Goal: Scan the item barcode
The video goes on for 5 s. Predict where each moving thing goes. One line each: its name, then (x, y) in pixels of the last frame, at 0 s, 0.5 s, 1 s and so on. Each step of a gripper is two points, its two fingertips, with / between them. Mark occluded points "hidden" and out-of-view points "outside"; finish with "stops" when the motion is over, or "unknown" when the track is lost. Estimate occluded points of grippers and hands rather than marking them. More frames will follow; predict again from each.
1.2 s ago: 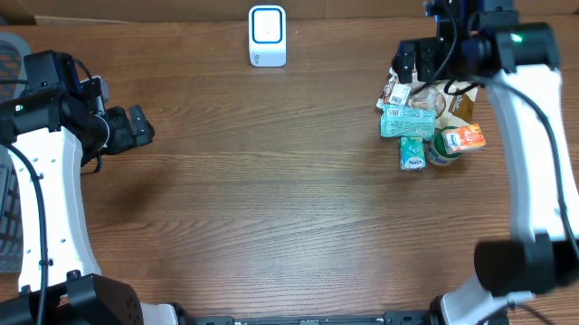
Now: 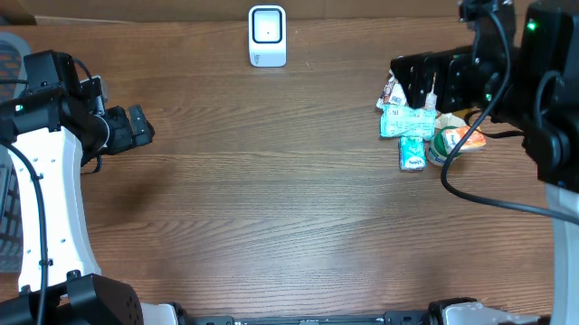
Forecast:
robot's left gripper: (98, 148)/(145, 131) (98, 148)/(146, 131) (98, 148)/(145, 131) (98, 148)/(145, 131) (98, 148)/(145, 131) (98, 148)/(145, 131) (96, 147)/(145, 130) (137, 144)/(192, 142) (142, 141)/(195, 142) (147, 172)/(200, 176) (156, 188)/(205, 193)
robot's right gripper: (396, 70)/(452, 57) (416, 97)/(476, 81) (410, 169)/(462, 158) (401, 187)/(448, 178) stops

